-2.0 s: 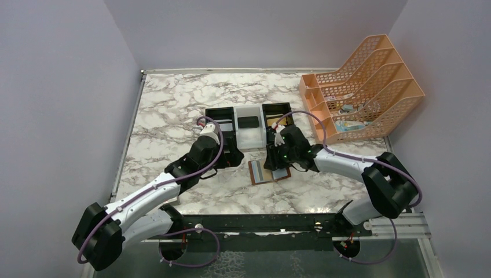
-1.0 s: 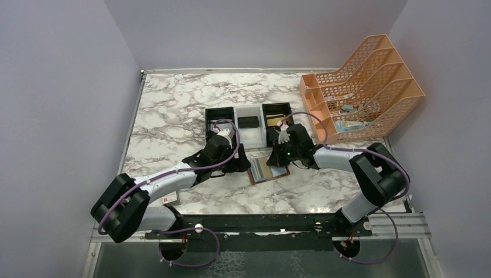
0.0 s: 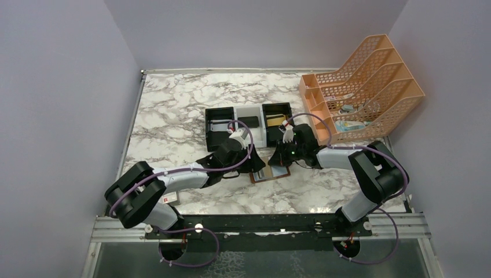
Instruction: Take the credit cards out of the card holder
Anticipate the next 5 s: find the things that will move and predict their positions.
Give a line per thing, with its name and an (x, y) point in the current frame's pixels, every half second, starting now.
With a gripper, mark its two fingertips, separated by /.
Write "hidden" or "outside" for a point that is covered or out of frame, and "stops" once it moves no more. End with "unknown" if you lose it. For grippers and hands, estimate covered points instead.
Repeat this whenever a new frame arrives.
robot's left gripper: (256, 164)/(265, 164) (257, 167)/(264, 166) (261, 167)/(266, 167) (263, 166)/(268, 166) (269, 167)/(278, 167) (273, 168)/(285, 169) (272, 165)/(284, 167) (271, 168)/(282, 169) stops
robot's right gripper: (269, 163)/(269, 163) (269, 163)/(269, 163) (269, 163)/(269, 163) (272, 160)/(276, 159) (285, 151)/(293, 151) (288, 148)/(297, 149) (280, 160)/(283, 160) stops

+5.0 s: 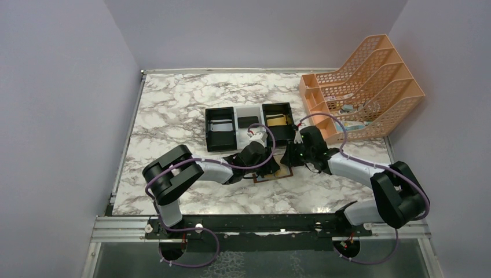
gold credit card: (277, 167) (277, 167) (277, 166) (276, 166) (275, 166) (274, 166) (273, 167) (272, 166) (269, 164) stops
robot's left gripper: (274, 167)/(279, 167) (272, 166)/(278, 165) (276, 167)/(278, 166) (276, 168)/(276, 168) (275, 168)/(275, 168) (273, 168)/(276, 167) (274, 168)/(277, 167) (275, 167)/(275, 167) (271, 165)/(271, 165) (272, 165)/(272, 165) (268, 163)/(268, 163)

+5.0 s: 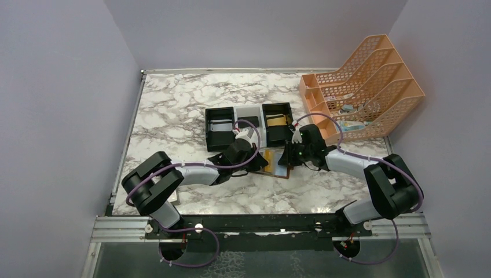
gold credit card: (267, 160) (265, 155) (262, 148) (262, 150) (267, 154) (270, 157) (272, 160) (274, 155) (276, 149) (284, 126) (279, 117)
robot's left gripper: (267, 162)/(267, 162) (264, 155)/(264, 155) (258, 151)/(258, 151) (260, 152)/(260, 152) (263, 157)/(263, 157) (265, 161)/(265, 161) (266, 162)/(266, 162) (251, 157)/(263, 161) (239, 157)/(255, 159) (234, 158)/(251, 158) (233, 158)/(251, 158)
robot's right gripper: (279, 163)/(281, 163) (279, 153)/(283, 152) (280, 151)/(289, 148) (275, 157)/(280, 150) (271, 161)/(272, 157) (271, 164)/(271, 162) (273, 164)/(273, 164) (275, 155)/(275, 155) (277, 152)/(277, 152) (283, 129)/(283, 129) (281, 119)/(281, 119)

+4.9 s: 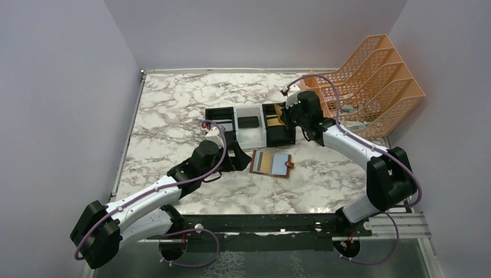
robot's right gripper: (281, 118)/(281, 118) (278, 115)/(278, 115) (280, 115)/(280, 115) (279, 116)/(280, 114) (279, 120)/(280, 116) (277, 122)/(280, 118) (274, 119)/(278, 114) (274, 118)/(274, 118) (275, 126)/(275, 126) stops

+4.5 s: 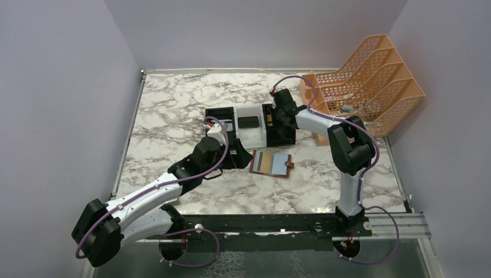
robot's left gripper: (234, 156)/(252, 156) (234, 156)/(252, 156) (234, 156)/(252, 156) (234, 158)/(252, 157) (234, 158)/(252, 157) (234, 158)/(252, 156) (234, 160)/(252, 159) (243, 170)/(252, 170) (252, 168)/(259, 169) stops
robot's right gripper: (274, 126)/(274, 126) (272, 124)/(272, 124) (276, 116)/(282, 115) (273, 144)/(281, 143) (270, 158)/(275, 157) (266, 159)/(271, 159) (260, 160)/(264, 158) (260, 163)/(263, 161) stops

